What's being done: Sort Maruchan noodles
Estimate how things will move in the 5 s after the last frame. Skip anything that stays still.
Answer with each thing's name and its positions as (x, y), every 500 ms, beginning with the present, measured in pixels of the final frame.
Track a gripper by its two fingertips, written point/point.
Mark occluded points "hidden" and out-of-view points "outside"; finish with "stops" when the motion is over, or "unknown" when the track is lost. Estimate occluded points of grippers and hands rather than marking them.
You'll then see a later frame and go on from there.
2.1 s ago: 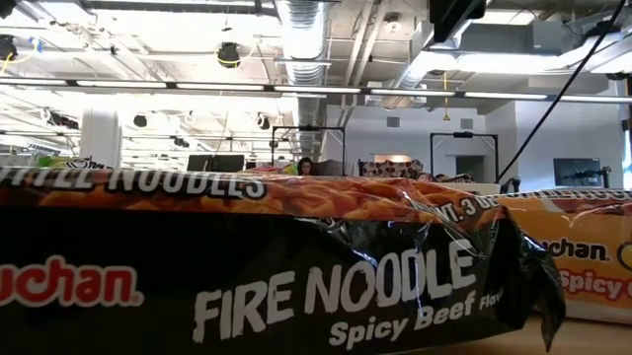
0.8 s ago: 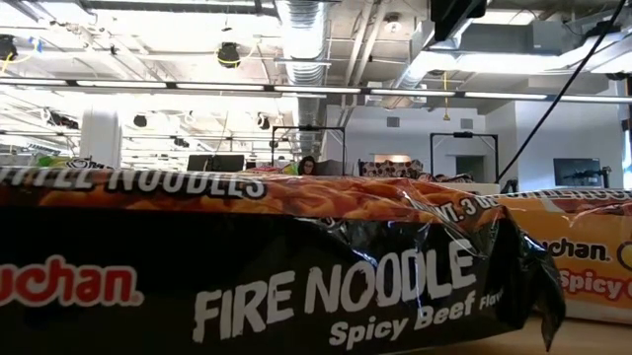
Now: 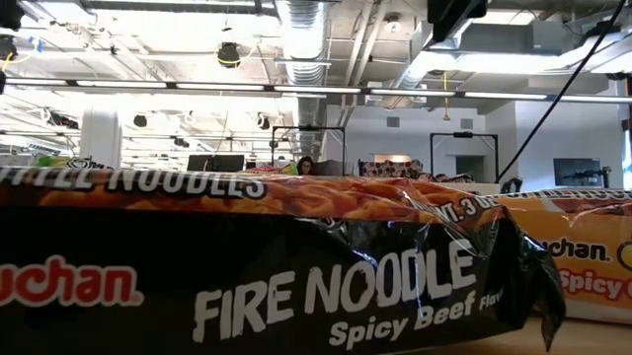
orange and red noodle packet: hidden (10, 174) (64, 133) (172, 112) (243, 121) (272, 133) (290, 127) (301, 118) (304, 115) stops
robot's left gripper: outside outside (31, 104)/(31, 104) (166, 78)/(166, 78) (239, 95)/(239, 95) (269, 113)/(269, 113) (287, 110)/(287, 110) (299, 100)/(299, 100) stops
robot's right gripper: (434, 22)/(439, 42) (433, 22)/(438, 42) (438, 17)/(442, 39) (426, 26)/(432, 46) (409, 31)/(415, 48) (386, 50)/(390, 64) (375, 45)/(374, 60) (364, 55)/(363, 63) (356, 61)/(359, 74) (339, 74)/(346, 93) (324, 79)/(333, 99)

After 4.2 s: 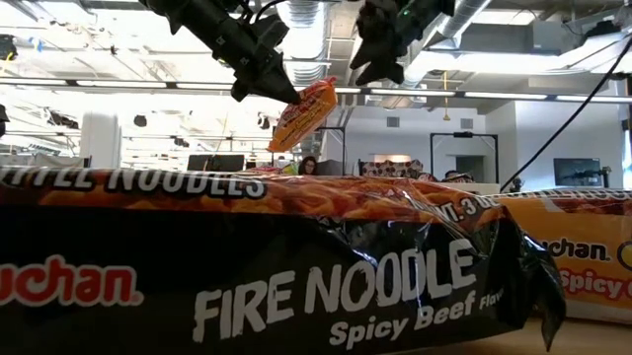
orange and red noodle packet: (303, 115) (305, 114) (306, 113) (308, 113) (314, 116) (320, 119) (335, 132) (328, 144) (329, 163) (333, 171) (337, 175)
robot's left gripper: (298, 101)/(298, 101) (297, 101)/(297, 101) (297, 101)/(297, 101) (303, 93)/(303, 93) (303, 93)/(303, 93) (300, 98)/(305, 91) (301, 80)/(306, 70) stops
robot's right gripper: (348, 67)/(354, 84) (332, 70)/(340, 90) (320, 81)/(330, 101) (313, 79)/(324, 98) (313, 83)/(316, 88) (320, 89)/(322, 93) (341, 106)/(342, 109) (335, 121)/(335, 122) (336, 143)/(337, 144) (338, 146)/(339, 147) (341, 150)/(346, 152)

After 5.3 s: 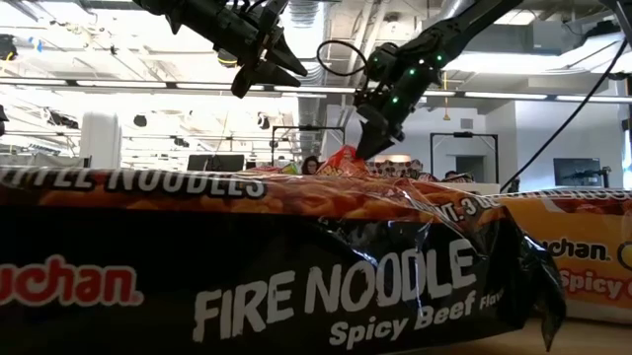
robot's left gripper: (299, 83)/(304, 74) (299, 83)/(304, 74) (299, 83)/(304, 74) (299, 83)/(304, 75) (299, 83)/(304, 75) (301, 59)/(305, 49) (299, 64)/(303, 55) stops
robot's right gripper: (354, 157)/(360, 159) (356, 162)/(362, 165) (343, 183)/(352, 186) (340, 174)/(349, 179) (328, 143)/(334, 146) (338, 163)/(343, 164) (339, 127)/(347, 131) (338, 122)/(346, 132) (336, 135)/(345, 145) (335, 154)/(345, 161) (336, 157)/(337, 158)

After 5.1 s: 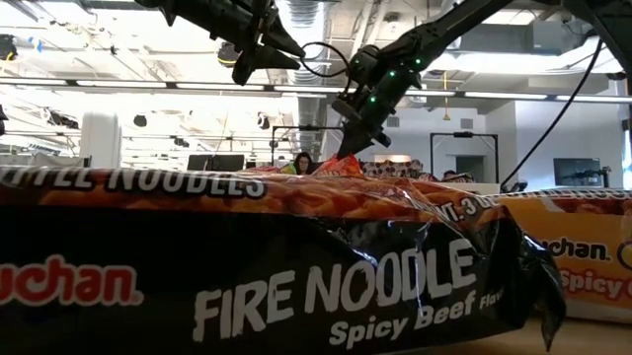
orange and red noodle packet: (335, 178) (328, 170) (323, 163) (321, 162) (319, 162) (313, 168) (322, 176) (328, 184) stops
robot's left gripper: (299, 65)/(303, 55) (299, 65)/(303, 55) (296, 70)/(300, 61) (295, 72)/(300, 63) (295, 72)/(300, 63) (295, 72)/(299, 64) (295, 73)/(299, 64) (294, 73)/(299, 65) (271, 82)/(275, 74) (220, 80)/(224, 69) (175, 80)/(177, 55)
robot's right gripper: (336, 158)/(337, 158) (339, 140)/(339, 140) (326, 137)/(326, 137) (336, 152)/(337, 152) (328, 134)/(328, 134) (324, 150)/(325, 150) (337, 157)/(342, 158) (338, 158)/(351, 160) (347, 135)/(358, 140) (377, 134)/(385, 139) (369, 117)/(381, 126)

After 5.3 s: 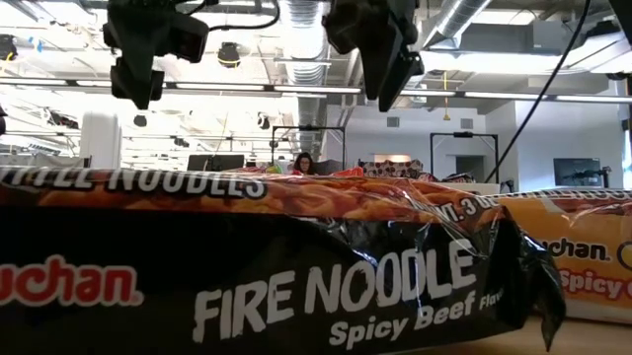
green and pink noodle packet: hidden hidden hidden hidden hidden (212, 123) (223, 119) (237, 114) (246, 125) (249, 156) (253, 172)
robot's left gripper: (144, 105)/(146, 79) (140, 135)/(136, 119) (143, 198)/(141, 194) (144, 220)/(145, 221) (153, 210)/(153, 210) (199, 129)/(199, 129) (219, 114)/(219, 114) (235, 110)/(235, 110) (243, 125)/(243, 125) (248, 154)/(248, 154) (244, 169)/(244, 169)
robot's right gripper: (371, 100)/(384, 112) (386, 73)/(401, 92) (400, 55)/(416, 77) (407, 48)/(422, 70) (398, 58)/(414, 74) (385, 49)/(403, 61) (377, 43)/(391, 50) (379, 66)/(391, 68) (382, 77)/(393, 77) (387, 83)/(397, 81) (386, 82)/(395, 81)

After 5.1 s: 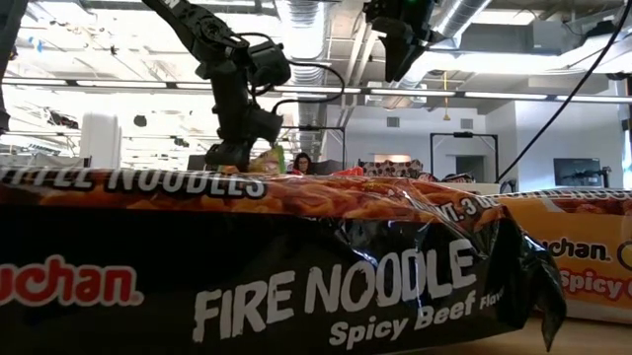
robot's left gripper: (246, 169)/(246, 169) (246, 173)/(244, 177) (246, 169)/(245, 174) (255, 144)/(255, 147) (252, 116)/(255, 114) (231, 101)/(235, 97) (213, 70)/(215, 64) (197, 34)/(196, 22) (180, 3)/outside outside outside
robot's right gripper: (386, 82)/(395, 81) (387, 83)/(396, 82) (387, 83)/(396, 82) (389, 83)/(397, 82) (417, 85)/(422, 90) (443, 81)/(448, 94) (464, 37)/(469, 64) outside/(577, 37) outside outside outside

